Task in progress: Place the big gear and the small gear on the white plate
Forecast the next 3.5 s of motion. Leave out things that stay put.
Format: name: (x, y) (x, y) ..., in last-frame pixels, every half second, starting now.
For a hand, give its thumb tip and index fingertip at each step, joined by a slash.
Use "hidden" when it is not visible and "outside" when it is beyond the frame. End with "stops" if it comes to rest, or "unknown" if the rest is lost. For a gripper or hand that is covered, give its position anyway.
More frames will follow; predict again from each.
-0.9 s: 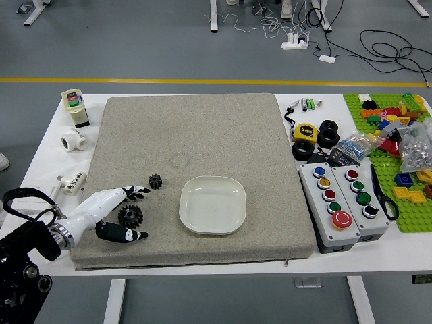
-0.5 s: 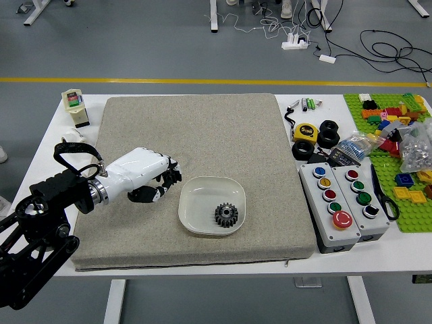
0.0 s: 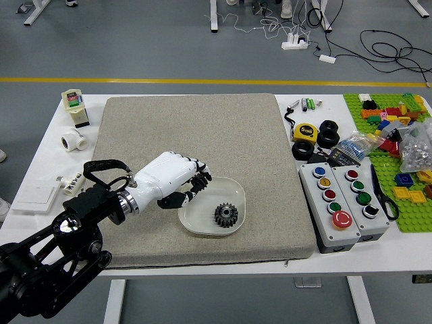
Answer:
small black gear: (199, 182) (209, 208) stops
white and black robot hand: (197, 188)/(210, 178) (192, 210)/(213, 169) (169, 177)/(178, 129) (136, 153)/(117, 111) (124, 134)/(112, 122) (97, 126)/(97, 122) stops

